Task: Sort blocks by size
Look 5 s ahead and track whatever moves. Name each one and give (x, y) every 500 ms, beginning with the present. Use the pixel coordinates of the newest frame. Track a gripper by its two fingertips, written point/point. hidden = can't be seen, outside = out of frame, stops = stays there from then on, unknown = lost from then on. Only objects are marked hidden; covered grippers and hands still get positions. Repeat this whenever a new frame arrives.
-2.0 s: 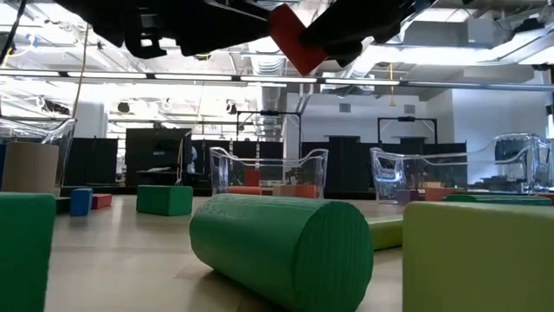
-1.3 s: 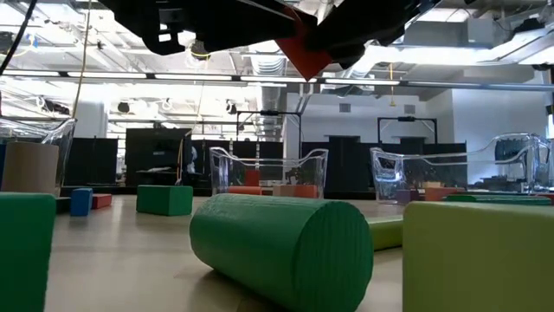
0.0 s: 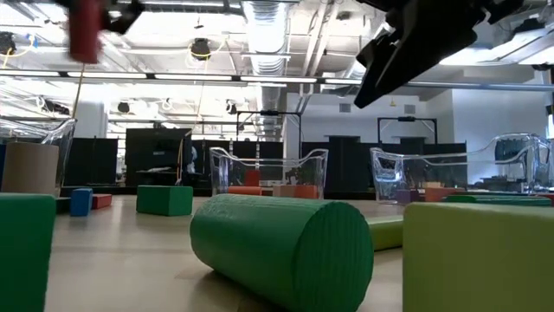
red rectangular block: (84, 29) (25, 85) (1, 120) (1, 124) hidden hidden hidden hidden hidden hidden hidden
robot's left gripper: (113, 26)/(87, 11) (27, 106)/outside (8, 139)/outside (11, 139)/outside (24, 140)/outside (80, 108)/(49, 100) (99, 93)/(68, 85) (113, 82)/(83, 74) (116, 78)/(87, 69) stops
robot's right gripper: (382, 90)/(357, 104) (395, 100)/(368, 113) (435, 100)/(395, 114) (398, 76)/(364, 94) (338, 111)/(317, 122) (231, 144)/(234, 150) (178, 142)/(189, 145) (151, 166)/(167, 165) (164, 179)/(179, 177) (157, 208)/(174, 206) (161, 205)/(171, 203)

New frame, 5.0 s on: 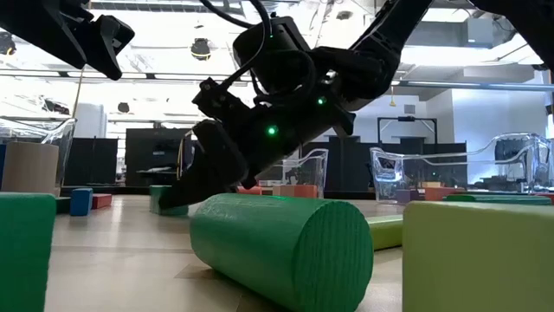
green rectangular block: (169, 200) (170, 201) (177, 178) (211, 94) (229, 31) (231, 15) (230, 3) (232, 2) (250, 27) (264, 69) (266, 110)
robot's left gripper: (118, 75)/(88, 67) (118, 75)/(88, 67) (123, 68)/(93, 59) (157, 40)/(133, 38) (208, 31)/(197, 46) (237, 17)/(231, 40) (243, 1)/(241, 22) (241, 10)/(239, 26) (254, 39)/(254, 51) (262, 77)/(263, 81) (263, 120)/(265, 122)
robot's right gripper: (161, 205)/(171, 203) (166, 210)/(171, 209) (172, 184)/(176, 184) (215, 88)/(216, 92) (238, 19)/(238, 29) outside/(237, 8) outside/(232, 1) (237, 4)/(237, 17) (296, 54)/(296, 71) (356, 89)/(348, 102) (367, 98)/(359, 109)

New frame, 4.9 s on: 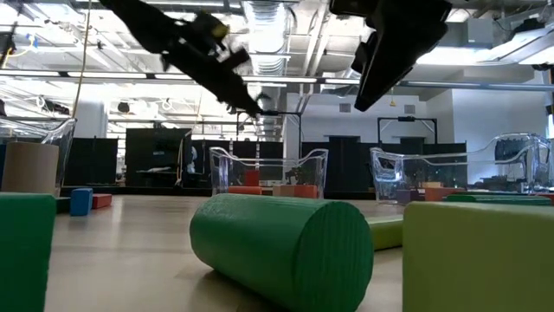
green rectangular block: (263, 102) (273, 142) (269, 180) (269, 190) stops
robot's left gripper: (260, 107)/(262, 108) (268, 146)/(270, 147) (263, 154)/(266, 154) (263, 152)/(266, 152) (255, 115)/(254, 112) (229, 39)/(215, 27) outside outside outside (176, 19)/outside (179, 37)/(128, 18)
robot's right gripper: (367, 98)/(359, 109) (384, 91)/(372, 103) (389, 95)/(377, 106) (390, 96)/(378, 107) (396, 96)/(382, 106) (410, 91)/(391, 101) (413, 91)/(392, 100) (414, 90)/(393, 100) (427, 79)/(402, 91) (420, 64)/(393, 80) (443, 25)/(392, 57)

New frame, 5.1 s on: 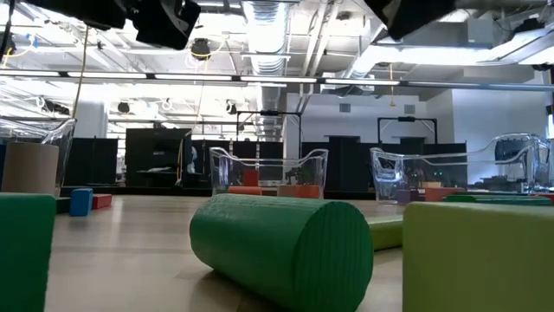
long lime-green block: (394, 231) (394, 231) (394, 231) (394, 231) (394, 231) (394, 231) (401, 229) (418, 225) (431, 223) (435, 223) (436, 221)
robot's left gripper: (179, 41)/(128, 23) (164, 17)/outside (155, 26)/outside (156, 27)/outside (159, 30)/outside (164, 31)/outside (166, 34)/outside (164, 37)/(102, 3) stops
robot's right gripper: (445, 1)/(390, 39) (436, 78)/(376, 100) (455, 43)/(377, 81) outside/(397, 59) outside/(498, 102) (496, 155)/(410, 160) (412, 219)/(362, 209) (429, 245)/(379, 231) (474, 248)/(424, 233) (516, 255)/(458, 238) (519, 254)/(476, 241)

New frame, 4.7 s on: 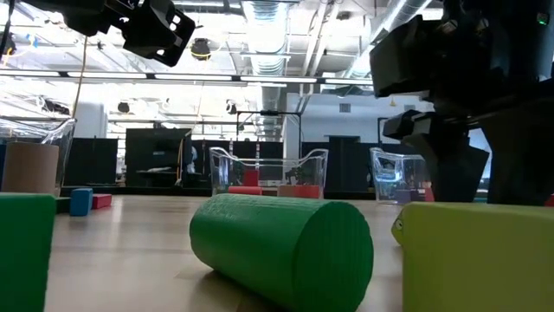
long lime-green block: (436, 224) (436, 220) (388, 163) (322, 52) (287, 2) (274, 2) (271, 2) (273, 2) hidden hidden hidden
robot's left gripper: (166, 39)/(105, 6) (169, 40)/(111, 9) (204, 30)/(162, 8) (247, 8)/outside outside outside outside outside outside outside outside
robot's right gripper: (521, 255)/(464, 239) (517, 253)/(484, 243) (449, 207)/(431, 201) (329, 68)/(325, 70) (287, 27)/(287, 32) (275, 21)/(276, 26) (274, 25)/(276, 30) (277, 27)/(279, 31) outside outside outside

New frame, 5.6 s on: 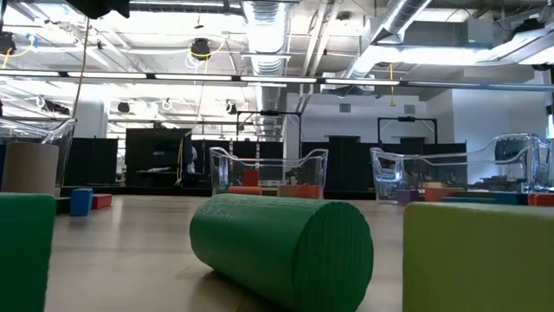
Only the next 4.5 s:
long lime-green block: hidden hidden hidden hidden hidden hidden hidden (341, 40) (390, 88) (433, 144)
robot's left gripper: outside outside outside outside outside outside outside outside (261, 29)/(248, 20) (241, 43)/(220, 33)
robot's right gripper: outside outside outside outside outside outside outside (341, 16)/(342, 17) (411, 84)/(412, 81) (446, 139)/(449, 137)

